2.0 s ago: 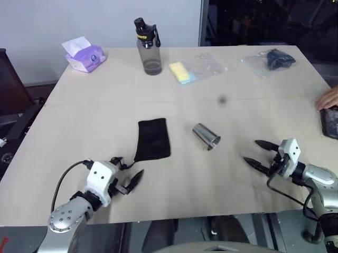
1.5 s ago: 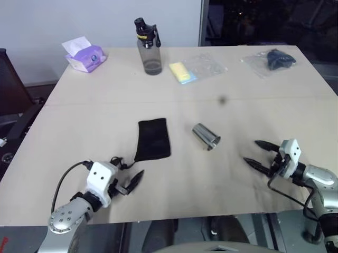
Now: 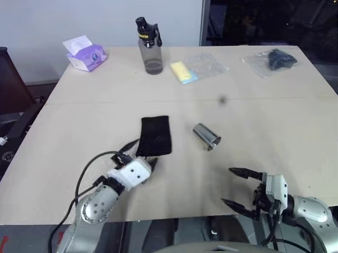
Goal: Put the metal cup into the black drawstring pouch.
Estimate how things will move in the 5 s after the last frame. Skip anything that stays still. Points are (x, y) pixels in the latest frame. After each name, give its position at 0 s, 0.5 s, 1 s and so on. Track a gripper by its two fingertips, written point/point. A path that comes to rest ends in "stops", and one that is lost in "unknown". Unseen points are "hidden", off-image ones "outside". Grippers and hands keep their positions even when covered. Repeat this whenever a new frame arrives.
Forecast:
black drawstring pouch: (155, 137) (156, 134) (156, 131) (159, 127) (165, 122) (171, 117) (177, 110) (182, 105) (180, 105) (182, 106) (189, 111)
metal cup: (206, 137) (206, 137) (206, 137) (206, 136) (206, 134) (206, 132) (200, 124) (192, 114) (192, 114) (188, 113) (193, 114)
left gripper: (139, 139)/(158, 158) (137, 137)/(149, 149) (142, 137)/(147, 141) (147, 133)/(150, 134) (154, 123)/(157, 125) (161, 114)/(164, 116) (171, 105)/(173, 108) (180, 102)/(181, 104) (184, 105)/(185, 108) (190, 111)/(191, 114) (189, 109)/(190, 112)
right gripper: (221, 199)/(228, 169) (220, 198)/(228, 168) (219, 197)/(227, 167) (218, 187)/(225, 162) (216, 166)/(222, 149) (214, 144)/(218, 135) (209, 129)/(212, 124) (201, 118)/(204, 113) (201, 117)/(204, 112) (198, 115)/(202, 110) (201, 111)/(210, 104)

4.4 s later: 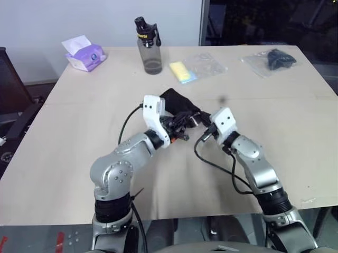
black drawstring pouch: (180, 105) (188, 110) (195, 114) (198, 120) (198, 124) (198, 124) (196, 118) (196, 109) (196, 108) (200, 104) (216, 92)
metal cup: (187, 113) (192, 114) (197, 115) (198, 119) (198, 123) (198, 124) (195, 122) (193, 112) (192, 110) (197, 106) (214, 92)
left gripper: (190, 112)/(192, 114) (189, 110)/(191, 112) (188, 107)/(190, 110) (189, 108)/(190, 110) (190, 110)/(191, 113) (190, 110)/(193, 113) (179, 103)/(191, 106) (177, 84)/(192, 89) (186, 74)/(195, 78) (192, 75)/(197, 78) (190, 70)/(202, 78)
right gripper: (197, 115)/(200, 111) (200, 111)/(208, 105) (204, 108)/(216, 98) (191, 102)/(205, 96) (180, 102)/(191, 99) (186, 96)/(188, 94) (192, 66)/(195, 64) (190, 45)/(193, 43) (186, 37)/(189, 35) (185, 36)/(188, 34) outside

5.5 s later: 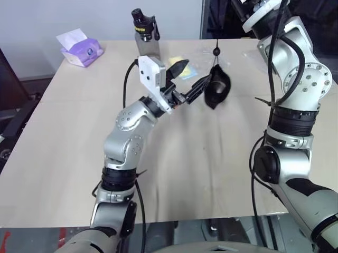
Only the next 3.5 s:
black drawstring pouch: (217, 87) (181, 100) (200, 95) (194, 96) (189, 97) (204, 104) (212, 110) (222, 116)
metal cup: (217, 89) (182, 100) (200, 95) (194, 97) (189, 99) (204, 104) (212, 110) (223, 115)
left gripper: (189, 60)/(212, 75) (191, 46)/(215, 61) (201, 65)/(204, 67) (200, 62)/(205, 66) (200, 60)/(206, 64) (200, 68)/(207, 73) (194, 105)/(206, 116) (174, 135)/(186, 147)

